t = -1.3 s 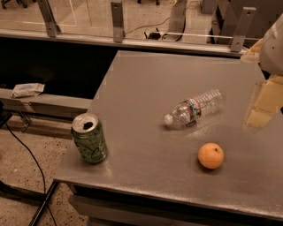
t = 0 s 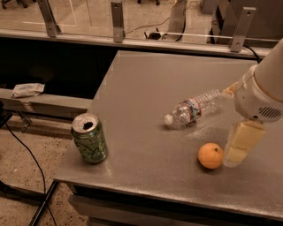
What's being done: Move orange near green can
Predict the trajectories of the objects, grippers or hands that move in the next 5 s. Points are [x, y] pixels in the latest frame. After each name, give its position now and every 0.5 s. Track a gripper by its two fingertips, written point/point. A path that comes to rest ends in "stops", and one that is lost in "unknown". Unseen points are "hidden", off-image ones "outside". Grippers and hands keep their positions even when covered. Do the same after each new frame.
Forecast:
orange: [211, 156] [211, 156] [211, 156] [211, 156] [211, 156] [210, 155] [201, 148] [181, 143] [165, 145] [156, 145] [145, 145]
robot gripper: [230, 164]/[222, 94] [228, 177]/[219, 108] [225, 186]/[216, 117] [220, 188]/[212, 124] [213, 183]/[207, 133] [206, 175]/[203, 140] [194, 165]/[193, 136] [174, 160]/[172, 132] [158, 163]/[156, 134] [150, 164]/[148, 134] [140, 163]/[138, 134]

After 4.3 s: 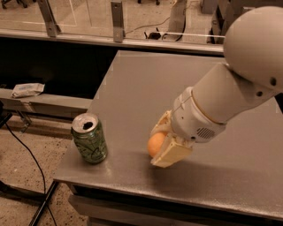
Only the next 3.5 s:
orange: [160, 145] [149, 145] [138, 145] [130, 143] [130, 142] [129, 145] stops
robot gripper: [153, 164]/[151, 135] [143, 164]/[141, 134] [133, 163]/[131, 133] [125, 160]/[124, 131] [124, 159]/[124, 129] [126, 170]/[125, 120] [132, 175]/[130, 108] [136, 171]/[133, 104]

